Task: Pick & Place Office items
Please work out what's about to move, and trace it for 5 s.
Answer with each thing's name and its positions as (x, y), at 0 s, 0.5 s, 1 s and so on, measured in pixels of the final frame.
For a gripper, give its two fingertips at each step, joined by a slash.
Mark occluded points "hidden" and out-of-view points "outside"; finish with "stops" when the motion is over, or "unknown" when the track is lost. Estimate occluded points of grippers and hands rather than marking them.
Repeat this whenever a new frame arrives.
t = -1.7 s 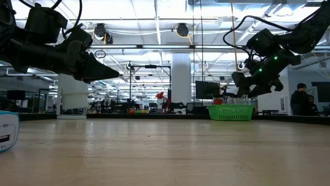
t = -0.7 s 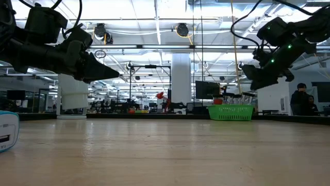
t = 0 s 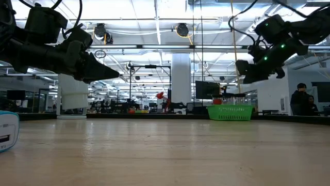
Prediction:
white and teal USB charger: (3, 132) (3, 132) (3, 132) (3, 132) (3, 132) (3, 132) (2, 131) (62, 108) (149, 82) (165, 94) (165, 95)
robot's left gripper: (119, 75)/(119, 74) (119, 76)/(119, 75) (124, 70)/(123, 69) (105, 65)/(104, 64) (53, 77)/(39, 69) (17, 42)/outside outside (34, 123)/(2, 125) (156, 73)/(157, 77) (167, 98)/(170, 105) (165, 93)/(168, 101)
robot's right gripper: (243, 82)/(244, 82) (238, 70)/(238, 70) (222, 60)/(222, 60) (226, 58)/(226, 58) (225, 60)/(225, 61) (225, 61)/(225, 61) (225, 61)/(225, 61) (225, 62)/(225, 62) (225, 68)/(225, 68) (207, 75)/(207, 76) (176, 91)/(179, 99)

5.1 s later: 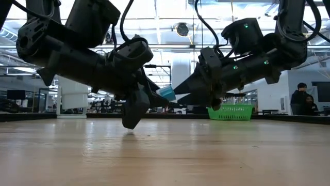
white and teal USB charger: (164, 95) (164, 95) (165, 95) (166, 96) (169, 95) (172, 95) hidden hidden hidden hidden hidden
robot's left gripper: (164, 93)/(168, 101) (164, 93)/(168, 101) (165, 93)/(168, 101) (165, 94)/(169, 102) (165, 93)/(171, 102) (147, 78)/(153, 89) (133, 86)/(134, 87) (132, 90)/(132, 90) stops
robot's right gripper: (174, 91)/(178, 100) (177, 84)/(180, 98) (171, 83)/(175, 98) (157, 91)/(162, 103) (159, 95)/(161, 101) (160, 98)/(162, 103) (193, 75)/(194, 78) (312, 55)/(305, 68) outside outside outside

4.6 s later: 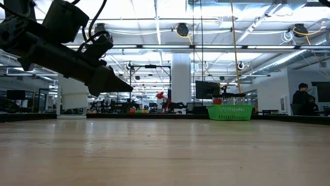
robot's left gripper: (133, 89)/(133, 89) (132, 91)/(132, 91) (132, 91)/(132, 91) (132, 92)/(132, 92) (132, 92)/(132, 92) (131, 93)/(132, 93) (131, 93)/(132, 93) (132, 92)/(132, 93) (140, 88)/(140, 88) (128, 74)/(128, 74) (112, 71)/(112, 71)
robot's right gripper: outside outside outside outside outside outside outside outside outside (216, 55)/(216, 55) (227, 56)/(227, 56)

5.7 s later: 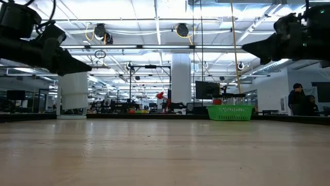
robot's left gripper: (93, 69)/(93, 69) (89, 61)/(89, 61) (89, 62)/(89, 61) (89, 59)/(89, 58) stops
robot's right gripper: (245, 56)/(245, 56) (245, 59)/(245, 59) (249, 67)/(249, 67) (249, 71)/(249, 71) stops

